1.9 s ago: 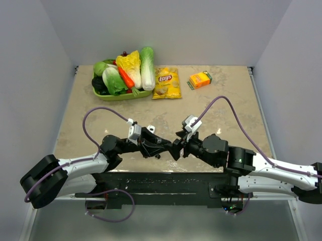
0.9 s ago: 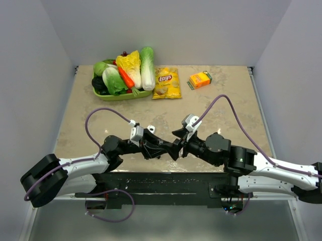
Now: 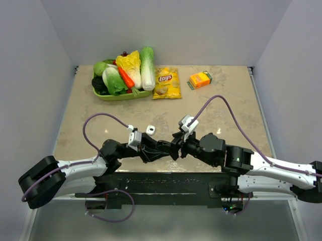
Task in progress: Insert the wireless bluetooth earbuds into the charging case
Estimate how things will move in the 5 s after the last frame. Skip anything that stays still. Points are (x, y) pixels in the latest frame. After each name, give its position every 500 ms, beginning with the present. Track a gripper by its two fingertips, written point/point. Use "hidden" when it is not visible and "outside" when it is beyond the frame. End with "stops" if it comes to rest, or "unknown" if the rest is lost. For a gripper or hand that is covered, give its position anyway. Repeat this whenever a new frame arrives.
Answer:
black earbud: hidden hidden hidden (158, 157) (158, 157) (158, 157) (158, 156) (158, 156) (161, 151) (174, 136) (181, 130)
black charging case: (164, 146) (165, 146) (161, 145) (156, 144) (153, 143) (152, 143) (152, 144) (152, 144) (152, 144) (151, 142) (149, 140)
robot's left gripper: (169, 148)/(169, 154) (170, 148)/(171, 153) (167, 146)/(167, 151) (160, 144)/(161, 149) (158, 143)/(159, 148) (157, 144)/(159, 149) (157, 145)/(159, 149) (157, 145)/(159, 149) (157, 145)/(159, 149) (156, 142)/(158, 147) (154, 140)/(156, 144)
robot's right gripper: (163, 144)/(172, 134) (165, 140)/(176, 129) (182, 122)/(196, 118) (168, 140)/(178, 135) (158, 153)/(164, 148) (158, 154)/(163, 149) (155, 155)/(159, 151) (156, 155)/(157, 154) (161, 146)/(161, 146) (182, 130)/(182, 130) (182, 128)/(185, 130)

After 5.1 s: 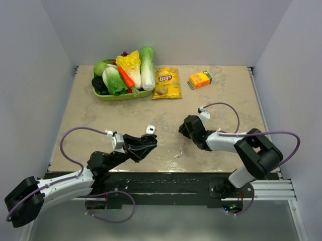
black earbud: (181, 131) (182, 131) (180, 131) (175, 134) (174, 135) (170, 136) (167, 138) hidden hidden hidden hidden
robot's right gripper: (181, 127)/(186, 130) (189, 132)/(189, 132) (183, 129)/(183, 129) (178, 132)/(178, 132) (178, 134)/(178, 134) (172, 137)/(172, 137) (165, 141)/(165, 141) (161, 139)/(168, 137) (158, 142)/(165, 139) stops

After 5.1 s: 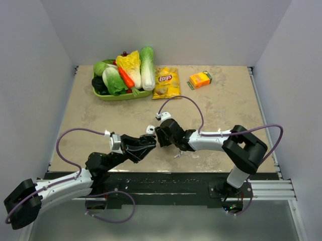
black earbud: hidden hidden hidden (169, 123) (174, 129) (179, 139) (178, 145) (173, 147) hidden hidden hidden
black charging case: (147, 140) (148, 140) (148, 140) (148, 140) (150, 141) (156, 143) (163, 143) stops
robot's left gripper: (153, 140)/(155, 144) (153, 140)/(155, 144) (154, 140)/(156, 144) (154, 140)/(156, 144) (153, 140)/(155, 144) (161, 140)/(161, 146) (168, 147)/(167, 152) stops
robot's right gripper: (159, 140)/(165, 137) (162, 137)/(168, 134) (166, 135)/(169, 133) (169, 133)/(169, 133) (176, 126)/(177, 126) (187, 138)/(187, 138) (179, 145)/(179, 145) (173, 148)/(173, 148) (169, 146)/(169, 146) (169, 144)/(169, 144) (167, 144)/(168, 144)

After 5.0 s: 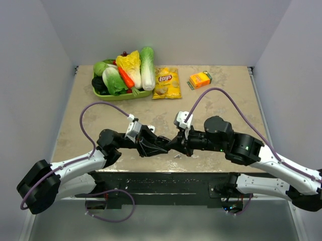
black charging case: (163, 142) (163, 141) (165, 141) (166, 142) (167, 140) (170, 128) (171, 119) stops
robot's left gripper: (169, 146)/(168, 151) (169, 143)/(168, 148) (170, 146)/(170, 151) (171, 146)/(171, 151) (171, 142)/(171, 147) (178, 121)/(180, 123) (174, 121)/(177, 121) (171, 119)/(176, 119) (154, 119)/(166, 118) (141, 130)/(148, 128) (143, 136)/(143, 136)
robot's right gripper: (167, 144)/(168, 144) (168, 145)/(171, 138) (175, 125)/(175, 125) (166, 131)/(167, 130) (168, 133)/(169, 132) (183, 125)/(191, 122) (182, 128)/(190, 126) (182, 128)/(191, 126) (182, 129)/(191, 126) (181, 130)/(189, 127) (178, 134)/(184, 132)

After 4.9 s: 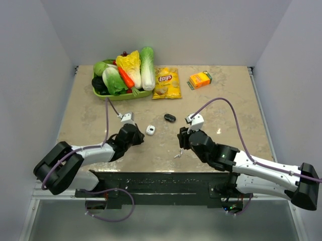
white charging case: (150, 130) (152, 129) (157, 127) (163, 126) hidden hidden hidden hidden hidden (165, 126) (164, 125)
robot's left gripper: (143, 135)/(143, 135) (147, 133)/(147, 133) (148, 127)/(149, 127) (138, 126)/(151, 123) (154, 125)/(170, 124) (155, 128)/(170, 126) (157, 126)/(172, 124) (150, 132)/(165, 130) (163, 135)/(163, 135) (161, 130)/(161, 130) (158, 127)/(158, 127)
robot's right gripper: (178, 134)/(184, 132) (178, 134)/(184, 132) (178, 134)/(185, 132) (178, 134)/(185, 132) (179, 133)/(186, 131) (181, 134)/(188, 132) (183, 134)/(191, 132) stops

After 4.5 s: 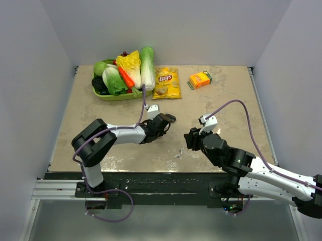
white charging case: (165, 126) (164, 125) (165, 124) (167, 124) (166, 123) (166, 123) hidden hidden hidden (157, 146) hidden
robot's left gripper: (160, 129)/(160, 129) (157, 126)/(157, 126) (144, 129)/(161, 130) (155, 127)/(170, 133) (155, 123)/(169, 130) (156, 123)/(169, 128) (158, 122)/(167, 126) (152, 124)/(161, 128) (150, 137)/(158, 144) (157, 139)/(163, 149) (157, 137)/(163, 148)
robot's right gripper: (184, 134)/(192, 132) (184, 134)/(192, 132) (184, 134)/(192, 132) (184, 134)/(192, 132) (184, 134)/(192, 131) (183, 134)/(191, 132) (183, 134)/(191, 132) (184, 131)/(193, 129) (166, 128)/(177, 122) (154, 142)/(164, 134) (154, 143)/(164, 135)

